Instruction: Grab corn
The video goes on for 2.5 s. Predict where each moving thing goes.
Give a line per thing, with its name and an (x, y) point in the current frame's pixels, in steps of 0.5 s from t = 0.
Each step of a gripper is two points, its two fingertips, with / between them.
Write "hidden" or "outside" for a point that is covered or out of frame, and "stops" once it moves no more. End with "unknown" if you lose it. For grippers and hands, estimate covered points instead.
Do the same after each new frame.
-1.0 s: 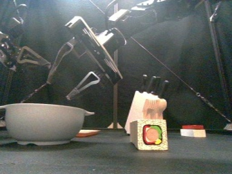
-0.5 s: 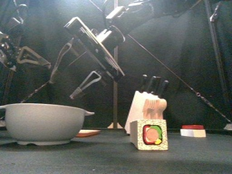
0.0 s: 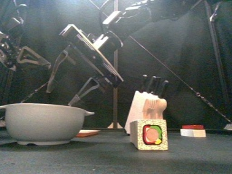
right gripper: (48, 92)/(69, 105) (42, 88)/(66, 102) (37, 89)/(62, 103) (32, 97)/(58, 108) (30, 108)/(58, 116) (31, 112)/(59, 121)

